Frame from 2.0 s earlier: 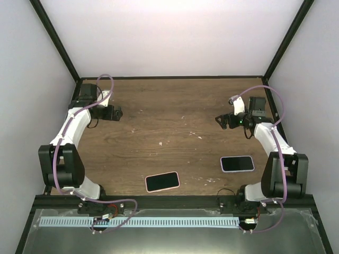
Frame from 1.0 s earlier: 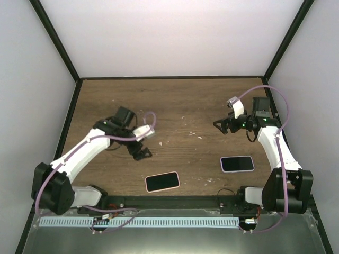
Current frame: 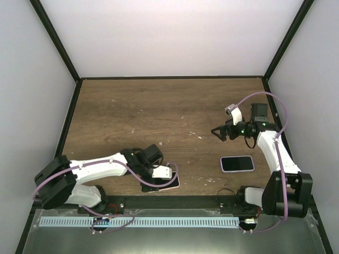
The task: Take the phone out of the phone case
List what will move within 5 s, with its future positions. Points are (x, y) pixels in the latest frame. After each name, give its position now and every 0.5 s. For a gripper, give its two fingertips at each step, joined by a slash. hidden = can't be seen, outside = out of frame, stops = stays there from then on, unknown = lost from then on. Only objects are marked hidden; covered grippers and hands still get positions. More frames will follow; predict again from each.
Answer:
pink phone case: (163, 182) (163, 181) (162, 167) (160, 160) (160, 158) (160, 158) (162, 156) (169, 143) (179, 121) (179, 118) (176, 116)
black phone: (163, 182) (163, 181) (162, 167) (160, 160) (160, 158) (160, 158) (162, 156) (169, 143) (179, 121) (179, 118) (176, 116)
robot's left gripper: (158, 171)/(158, 191) (159, 172)/(159, 192) (160, 159)/(163, 171) (165, 148)/(170, 166) (161, 144)/(161, 162) (161, 149)/(159, 166) (163, 150)/(162, 164) (168, 133)/(173, 146) (174, 113)/(184, 125) (174, 111)/(184, 123) (170, 110)/(181, 123)
robot's right gripper: (213, 131)/(226, 123) (213, 132)/(226, 124) (214, 129)/(228, 123) (212, 126)/(225, 124) (210, 129)/(221, 126) (209, 130)/(221, 127) (209, 130)/(221, 126) (207, 123)/(217, 123) (193, 113)/(199, 115) (187, 112)/(188, 113) (185, 111)/(186, 111)

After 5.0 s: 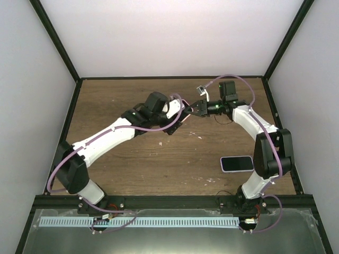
pink phone case: (176, 116) (177, 120) (178, 125) (179, 127) (179, 130) (179, 132) (177, 130) (172, 136) (170, 129) (169, 125) (169, 125)
black phone: (176, 116) (177, 120) (178, 125) (179, 127) (179, 130) (179, 132) (177, 130) (172, 136) (170, 129) (169, 125) (169, 125)
robot's left gripper: (170, 110)/(181, 124) (158, 124)/(165, 136) (157, 135)/(161, 142) (159, 134)/(163, 140) (159, 134)/(162, 138) (152, 128)/(156, 134) (163, 132)/(166, 144) (170, 133)/(170, 136) (166, 125)/(167, 126) (164, 122)/(165, 123) (163, 120)/(164, 125)
robot's right gripper: (185, 111)/(186, 111) (186, 114)/(187, 114) (189, 119)/(188, 118) (189, 121)/(189, 120) (189, 124)/(189, 122) (190, 125)/(189, 124) (186, 125)/(186, 124) (180, 131)/(180, 129) (178, 127)/(176, 118) (175, 119)/(173, 116) (173, 116)/(173, 115)

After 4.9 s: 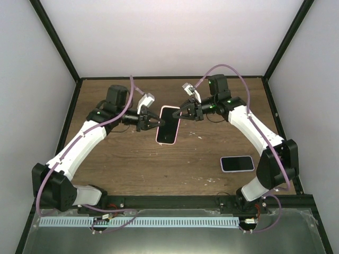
pink phone case: (168, 125) (169, 125) (169, 125) (170, 126) (171, 126) (172, 124) (172, 124) (173, 124) (173, 122) (171, 116) (163, 109)
black phone: (168, 125) (169, 125) (169, 125) (170, 126) (171, 126) (172, 124) (172, 124) (173, 124) (174, 123) (171, 116) (163, 109)
robot's left gripper: (164, 122)/(165, 123) (155, 129)/(157, 134) (154, 136)/(155, 142) (157, 137)/(158, 142) (157, 139)/(158, 143) (158, 138)/(159, 141) (157, 135)/(159, 138) (159, 131)/(162, 134) (167, 124)/(169, 127) (165, 118)/(166, 118) (158, 113)/(159, 113)
robot's right gripper: (173, 116)/(173, 115) (174, 115)/(174, 115) (175, 114)/(175, 114) (175, 116)/(175, 115) (176, 116)/(175, 115) (177, 116)/(176, 115) (177, 116)/(177, 115) (177, 117)/(177, 116) (178, 115)/(177, 114) (174, 114)/(173, 112) (174, 107)/(176, 103)

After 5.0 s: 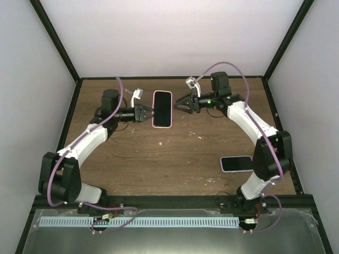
pink phone case: (162, 109) (159, 108) (158, 108) (157, 107) (155, 105) (153, 103) (154, 104) (155, 106) (153, 112) (159, 122) (164, 125)
black phone: (162, 109) (159, 108) (158, 108) (157, 107) (156, 104) (154, 102) (156, 102) (158, 104) (171, 87) (186, 84) (188, 87)
robot's left gripper: (158, 113)/(158, 113) (156, 112)/(156, 112) (156, 112)/(156, 111) (154, 110)/(155, 110) (152, 108)/(153, 107) (151, 105)/(151, 104) (151, 106)/(152, 105) (153, 109)/(154, 108) (149, 116)/(150, 116) (151, 125)/(152, 124) (163, 127)/(164, 127)
robot's right gripper: (174, 107)/(176, 103) (161, 115)/(166, 105) (156, 118)/(160, 108) (155, 119)/(159, 108) (155, 115)/(158, 106) (155, 109)/(156, 106) (157, 107)/(157, 105) (160, 109)/(160, 108) (172, 96)/(173, 95) (190, 90)/(191, 89) (193, 94)/(194, 93)

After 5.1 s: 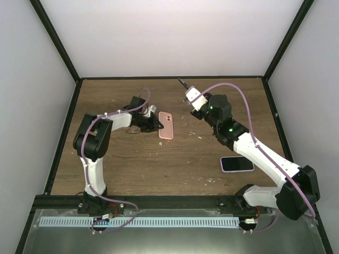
black phone: (188, 87) (183, 92) (182, 93) (180, 95) (179, 100) (174, 100) (168, 100) (164, 96) (153, 90) (155, 87) (163, 92)
robot's left gripper: (161, 128)/(163, 127) (153, 123)/(162, 118) (146, 108)/(155, 100) (148, 102)/(154, 93) (153, 102)/(156, 91) (155, 102)/(157, 91) (162, 104)/(164, 95) (162, 96)/(162, 95) (151, 90)/(152, 89) (153, 88)/(153, 88) (164, 93)/(164, 93)
robot's right gripper: (193, 94)/(194, 93) (189, 97)/(190, 96) (184, 98)/(185, 97) (182, 101)/(183, 100) (180, 105)/(181, 104) (176, 108)/(176, 107) (168, 108)/(168, 107) (166, 107)/(166, 104) (167, 118)/(170, 97) (171, 105)/(177, 93) (171, 100)/(174, 97)

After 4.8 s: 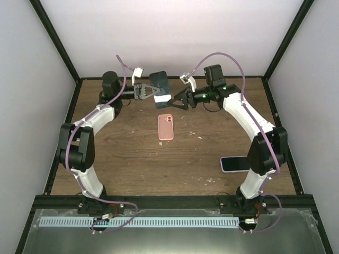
black phone: (160, 90) (167, 96) (173, 104) (179, 117) (181, 123) (180, 123) (179, 125) stops
robot's left gripper: (159, 90)/(159, 90) (166, 96)/(166, 96) (158, 97)/(162, 103) (134, 94)/(147, 98) (128, 99)/(143, 103) (129, 102)/(144, 105) (130, 103)/(145, 106) (130, 103)/(145, 106) (130, 105)/(145, 108) (131, 108)/(145, 112) (132, 110)/(147, 114)
robot's right gripper: (171, 104)/(175, 98) (171, 99)/(172, 98) (176, 104)/(176, 104) (185, 119)/(185, 119) (185, 124)/(185, 125) (183, 124)/(183, 125) (180, 126)/(183, 128) (177, 127)/(183, 128) (179, 130)/(190, 127) (208, 137)/(221, 132) (229, 165)/(244, 159)

